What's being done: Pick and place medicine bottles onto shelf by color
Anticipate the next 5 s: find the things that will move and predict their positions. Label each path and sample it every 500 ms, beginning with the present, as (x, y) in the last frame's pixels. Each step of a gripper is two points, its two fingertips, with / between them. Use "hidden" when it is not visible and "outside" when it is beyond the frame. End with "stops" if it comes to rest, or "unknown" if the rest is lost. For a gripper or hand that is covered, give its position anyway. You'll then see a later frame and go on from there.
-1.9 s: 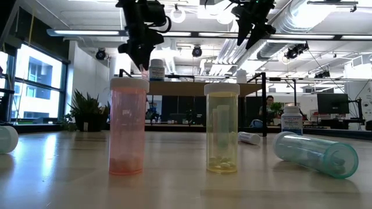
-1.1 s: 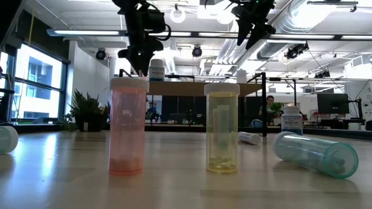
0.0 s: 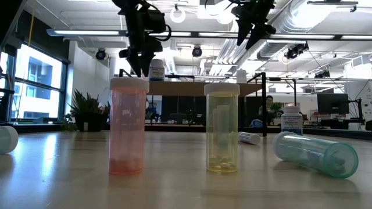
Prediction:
robot's left gripper: (139, 76)/(145, 76) (145, 66)/(151, 65) (146, 47)/(150, 44) (146, 45)/(148, 38) (149, 48)/(151, 38) (161, 34)/(164, 19) (142, 23)/(145, 5) (106, 22)/(110, 6) (94, 26)/(99, 15) stops
robot's right gripper: (238, 47)/(246, 50) (238, 47)/(246, 50) (241, 47)/(249, 50) (236, 34)/(243, 41) (253, 45)/(256, 53) (287, 64)/(286, 72) (251, 36)/(245, 51) (239, 46)/(228, 57) (232, 79)/(222, 86) (228, 96)/(220, 100) (227, 111)/(219, 114)

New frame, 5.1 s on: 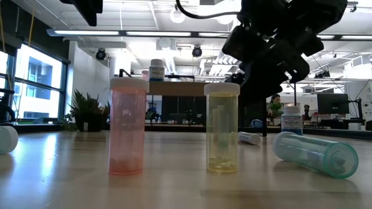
green pill bottle: (223, 126) (223, 126) (223, 125) (219, 96) (216, 67) (213, 42) (214, 38) (225, 55) (229, 66) (230, 70) (228, 79)
robot's left gripper: (95, 26)/(101, 15) (99, 28)/(104, 18) (99, 28)/(104, 18) (102, 31)/(107, 22) (110, 38)/(116, 31) (117, 44)/(124, 39) (139, 47)/(146, 42) (166, 40)/(172, 32) (169, 41)/(174, 34) (168, 44)/(172, 38) (167, 44)/(172, 39)
robot's right gripper: (227, 112)/(218, 114) (224, 112)/(219, 114) (224, 112)/(220, 114) (222, 95)/(219, 98) (216, 52)/(215, 57) (214, 30)/(214, 34) (215, 29)/(216, 31) (223, 50)/(225, 50) (229, 67)/(232, 67) (228, 68)/(231, 69) (226, 77)/(228, 78)

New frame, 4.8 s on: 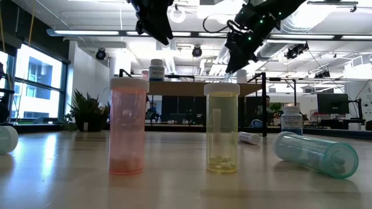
robot's left gripper: (167, 44)/(172, 39) (167, 44)/(171, 39) (167, 44)/(171, 39) (164, 47)/(169, 41) (158, 43)/(162, 32) (157, 23)/(158, 3) (155, 23)/outside (159, 49)/(150, 22) (149, 65)/(133, 40) (148, 96)/(129, 78) (153, 112)/(139, 102)
robot's right gripper: (226, 73)/(229, 74) (226, 79)/(228, 79) (226, 79)/(230, 80) (224, 66)/(229, 68) (222, 54)/(227, 57) (223, 37)/(228, 40) (225, 33)/(229, 36) (228, 36)/(232, 39) stops

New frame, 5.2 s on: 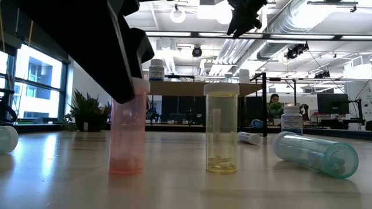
pink pill bottle: (128, 125) (142, 99) (157, 70) (176, 34) (169, 38) (145, 51) (138, 63) (138, 69) stops
robot's left gripper: (149, 112)/(138, 105) (152, 108)/(145, 103) (171, 58)/(169, 49) (181, 30)/(181, 24) (171, 34)/(172, 31) (142, 46)/(143, 44) (139, 59)/(141, 57) (139, 66)/(140, 64) (140, 68)/(141, 66) (140, 68)/(141, 66) (142, 63)/(144, 61)
robot's right gripper: (228, 36)/(233, 39) (228, 36)/(233, 39) (228, 36)/(233, 40) (229, 37)/(234, 40) (230, 37)/(235, 41) (231, 39)/(237, 42) (231, 39)/(238, 42) (232, 39)/(238, 42) (232, 39)/(238, 42) (233, 39)/(239, 43) (235, 37)/(242, 41)

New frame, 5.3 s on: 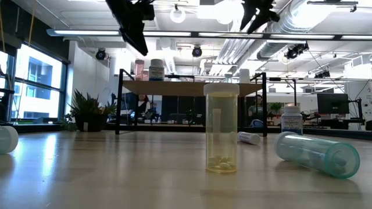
white melatonin bottle with blue label: (292, 124) (292, 124) (292, 124) (292, 124) (292, 124) (292, 124) (292, 124) (293, 124) (294, 124) (297, 112) (296, 86)
robot's left gripper: (145, 55)/(147, 53) (150, 47)/(151, 44) stops
robot's right gripper: (241, 31)/(248, 35) (264, 36)/(270, 38) (283, 28)/(290, 29) (299, 46)/(309, 49) (299, 72)/(307, 75) (288, 91)/(292, 92) (286, 100)/(291, 100) (286, 112)/(291, 110) (290, 114)/(293, 113) (293, 104)/(297, 104) (291, 75)/(295, 79)

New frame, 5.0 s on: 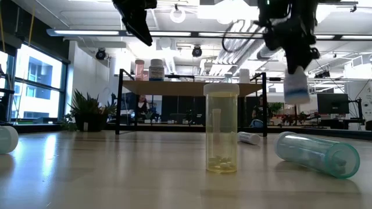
white melatonin bottle with blue label: (296, 86) (258, 48) (230, 44) (215, 60) (215, 70) (221, 72) (224, 73) stops
robot's right gripper: (291, 75)/(295, 79) (260, 31)/(264, 38) (231, 31)/(233, 34) (214, 53)/(214, 54) (214, 63)/(215, 63) (220, 64)/(220, 66) (225, 65)/(225, 67) (224, 68)/(224, 70) (223, 68)/(223, 70) (223, 67)/(224, 69) (223, 63)/(225, 65)

